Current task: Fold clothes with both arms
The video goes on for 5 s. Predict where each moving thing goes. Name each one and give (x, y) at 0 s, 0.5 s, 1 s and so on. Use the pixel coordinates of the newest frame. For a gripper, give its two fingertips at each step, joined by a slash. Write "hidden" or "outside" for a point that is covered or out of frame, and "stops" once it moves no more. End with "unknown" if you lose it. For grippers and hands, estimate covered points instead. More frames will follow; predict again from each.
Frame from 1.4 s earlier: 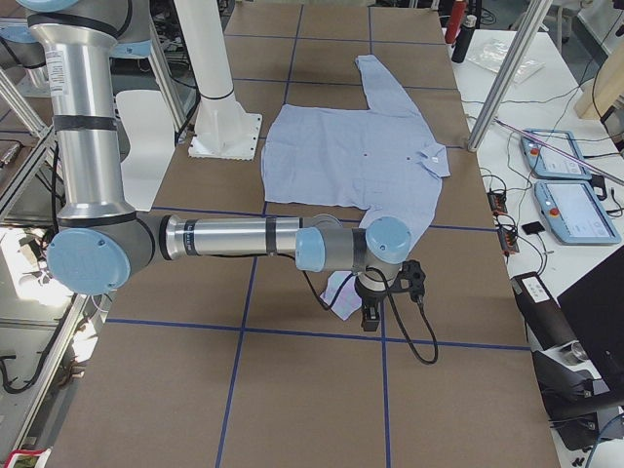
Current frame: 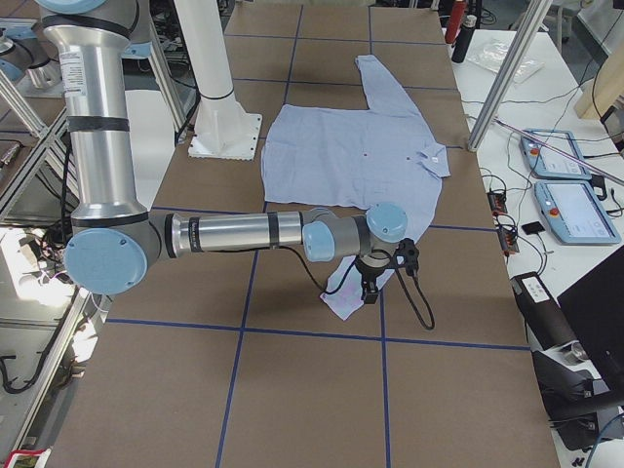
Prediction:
robot's right gripper: (361, 268)/(364, 298) (350, 270)/(353, 299) (341, 279)/(343, 308) (336, 281)/(338, 307) (331, 283)/(333, 307) (330, 287)/(331, 303) (327, 288)/(328, 305) (328, 289)/(329, 306) (329, 290)/(330, 307) (329, 294)/(329, 312) (328, 296)/(328, 315)

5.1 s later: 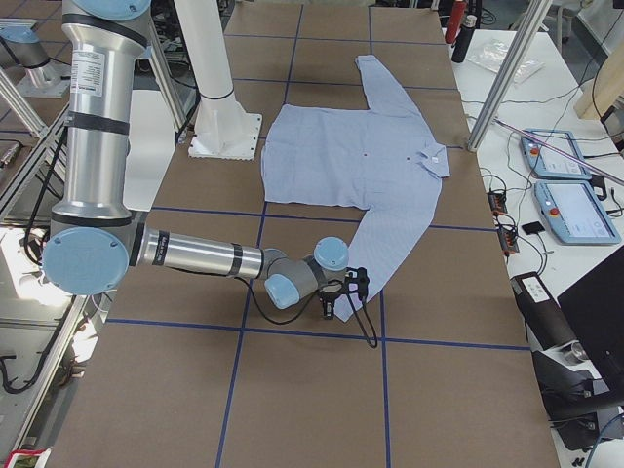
robot's right gripper: (327, 296)/(327, 314) (327, 296)/(327, 312) (331, 301)/(331, 305) (332, 301)/(332, 303) (333, 281)/(334, 300) (327, 280)/(330, 306) (326, 284)/(330, 310) (325, 288)/(329, 314) stops

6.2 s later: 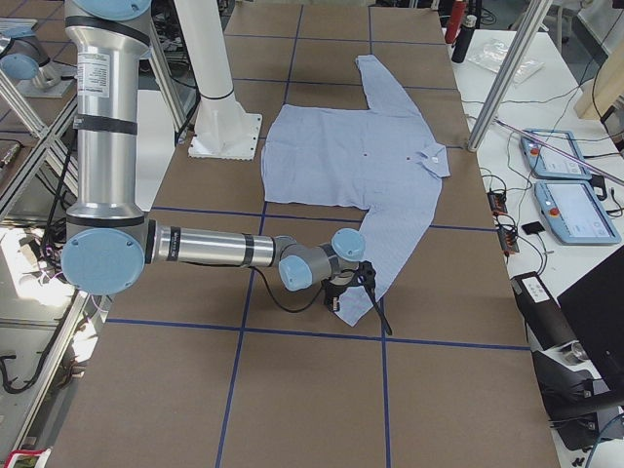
light blue long-sleeved shirt: (363, 171) (363, 170) (363, 169) (363, 166) (360, 158) (359, 155) stops
robot's right gripper: (327, 301)/(327, 303) (332, 300)/(332, 300) (345, 295)/(345, 296) (366, 253)/(366, 253) (382, 170)/(382, 171) (380, 113)/(380, 113) (383, 95)/(383, 95) (373, 113)/(373, 114) (365, 120)/(365, 120) (357, 110)/(363, 118) (366, 106)/(374, 120)

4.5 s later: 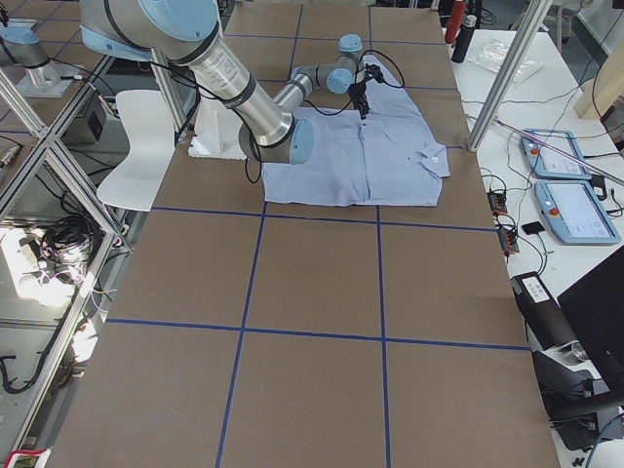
robot's left gripper: outside outside (361, 3)/(361, 11) (370, 28)/(373, 36) (366, 52)/(371, 59) (364, 56)/(368, 62) (361, 54)/(365, 60) (362, 54)/(365, 58) (363, 56)/(364, 57) (364, 56)/(364, 56) (368, 45)/(368, 45)
robot's right gripper: (357, 110)/(363, 118) (366, 106)/(374, 120) (379, 116)/(384, 132) (384, 139)/(392, 156) (387, 143)/(395, 161) (388, 142)/(396, 160) (388, 141)/(396, 159) (388, 142)/(396, 160) (388, 142)/(396, 160) (388, 142)/(396, 160) (383, 152)/(391, 171)

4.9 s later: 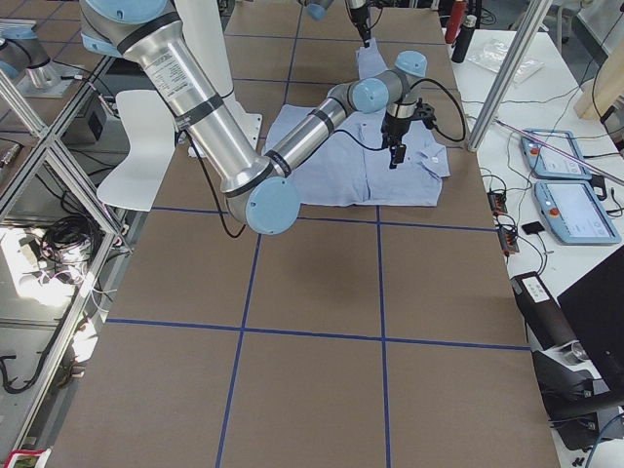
robot's left gripper: (367, 48)/(367, 48) (381, 36)/(381, 36) (392, 56)/(392, 56) (389, 96)/(389, 96) (377, 117)/(377, 117) (364, 142)/(364, 142) (362, 148)/(363, 148) (358, 141)/(364, 140) (357, 135)/(363, 137) (342, 96)/(345, 99) (337, 85)/(340, 88)
robot's right gripper: (385, 149)/(392, 167) (374, 169)/(380, 189) (358, 185)/(363, 206) (356, 187)/(361, 207) (356, 187)/(362, 207) (357, 184)/(363, 205) (358, 180)/(364, 201) (357, 177)/(363, 198) (355, 171)/(359, 192) (333, 170)/(334, 191) (297, 176)/(295, 195)

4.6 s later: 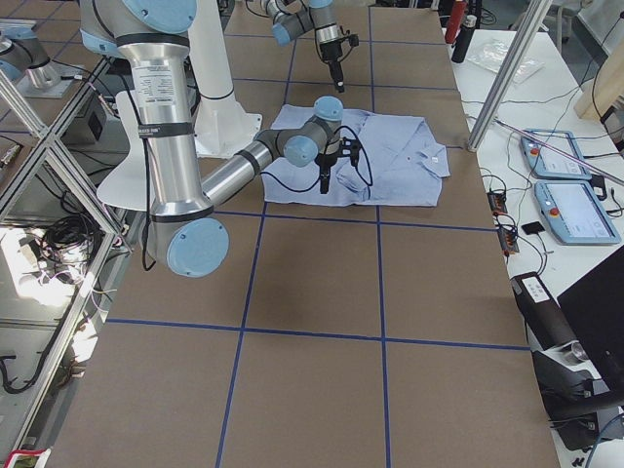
robot's left gripper: (339, 89)/(342, 93) (337, 85)/(339, 88) (336, 85)/(339, 88) (336, 85)/(339, 88) (336, 85)/(339, 88) (336, 84)/(339, 87) (335, 82)/(338, 84) (334, 80)/(337, 83) (334, 79)/(337, 82) (334, 80)/(337, 82) (326, 84)/(330, 89)
robot's right gripper: (322, 172)/(322, 193) (290, 177)/(288, 195) (278, 182)/(275, 199) (270, 188)/(268, 204) (266, 191)/(264, 205) (264, 193)/(262, 204) (263, 196)/(262, 205) (263, 198)/(261, 206) (263, 200)/(262, 205) (263, 197)/(263, 197) (265, 181)/(265, 182)

